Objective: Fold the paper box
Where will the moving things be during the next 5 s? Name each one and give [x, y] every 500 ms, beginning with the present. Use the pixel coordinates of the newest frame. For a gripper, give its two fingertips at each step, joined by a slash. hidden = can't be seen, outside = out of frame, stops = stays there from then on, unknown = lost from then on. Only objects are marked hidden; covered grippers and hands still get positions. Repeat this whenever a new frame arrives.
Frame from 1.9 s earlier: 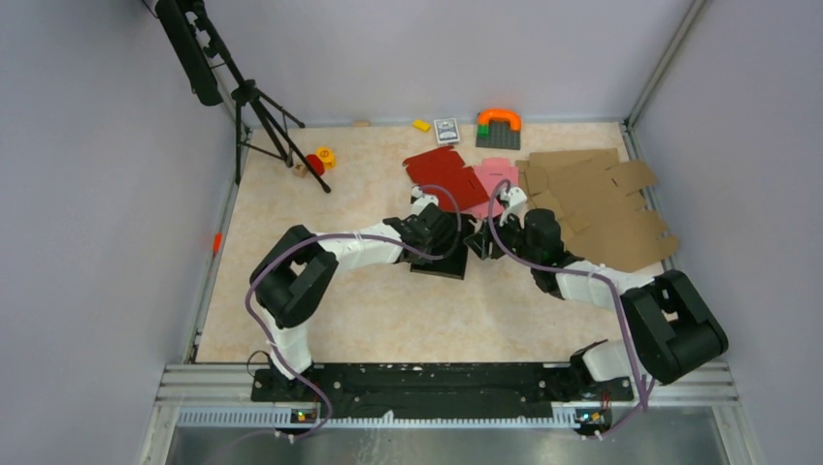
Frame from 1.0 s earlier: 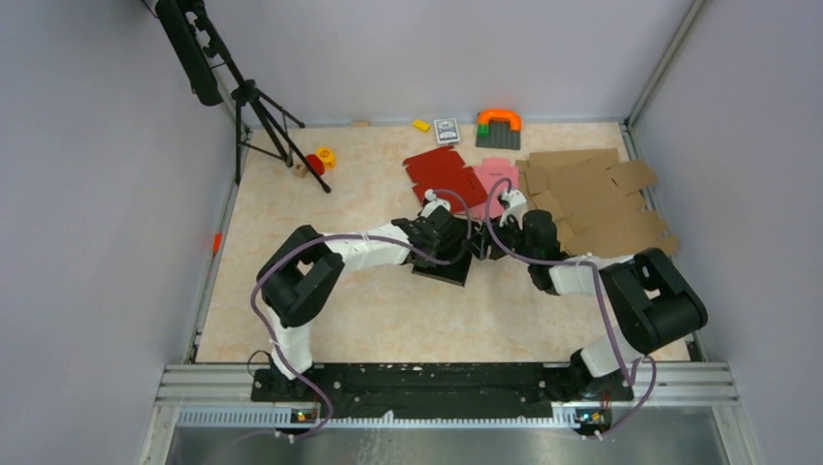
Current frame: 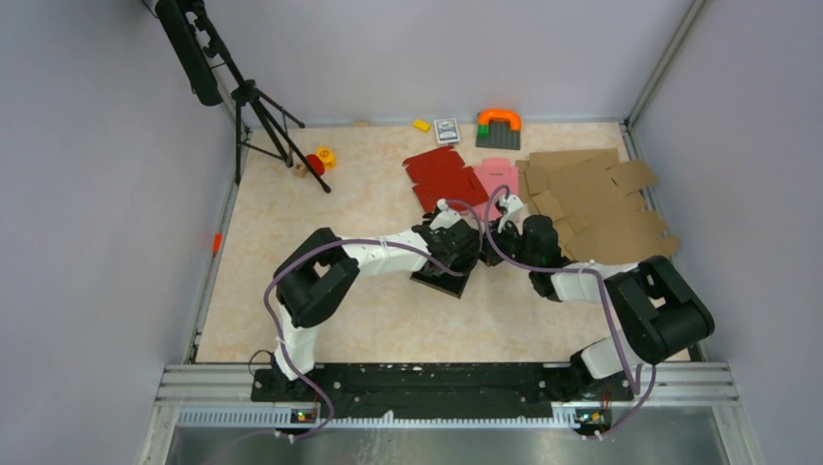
robot's left gripper: [417, 263]/[417, 263] [413, 262]/[418, 264] [415, 258]/[427, 261] [387, 237]/[407, 239] [410, 232]/[423, 238] [416, 231]/[420, 234] [418, 231]/[419, 232] [423, 236]/[423, 236] [422, 231]/[425, 232] [410, 231]/[419, 233] [396, 236]/[410, 239]
robot's right gripper: [466, 244]/[466, 244] [464, 245]/[465, 245] [464, 245]/[464, 245] [462, 244]/[463, 243] [458, 246]/[458, 246] [455, 247]/[456, 247] [455, 245]/[457, 243] [452, 246]/[457, 243] [452, 241]/[457, 239] [448, 247]/[452, 243] [438, 246]/[453, 233]

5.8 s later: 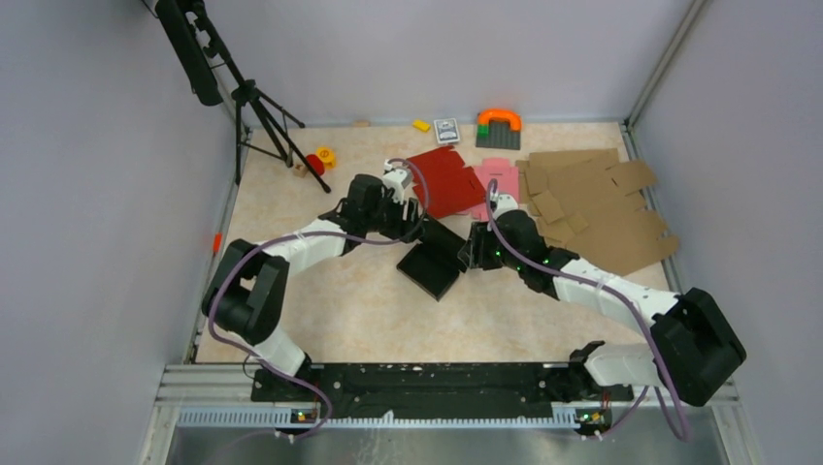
robot's right gripper: [460, 254]/[473, 252] [462, 255]/[465, 255] [463, 249]/[464, 248] [463, 247]/[469, 245] [466, 254]/[467, 254] [461, 248]/[462, 248] [462, 245]/[463, 245] [462, 231]/[462, 231] [463, 226]/[463, 226] stops

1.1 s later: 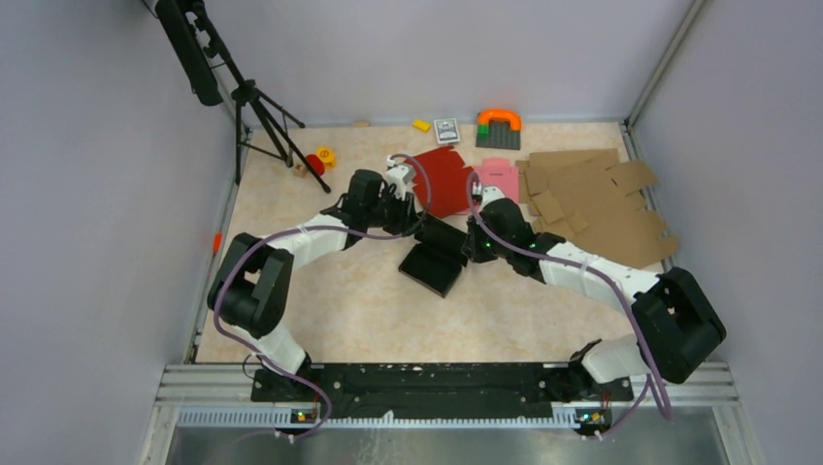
robot's right gripper: [463, 249]/[465, 248] [464, 248]/[470, 247] [465, 253]/[465, 253] [461, 248]/[462, 248] [462, 243]/[462, 242] [461, 230]/[461, 230] [464, 223]/[465, 223] [466, 221]/[466, 221] [467, 224]/[467, 224] [470, 227]/[471, 227] [475, 232]/[476, 232]

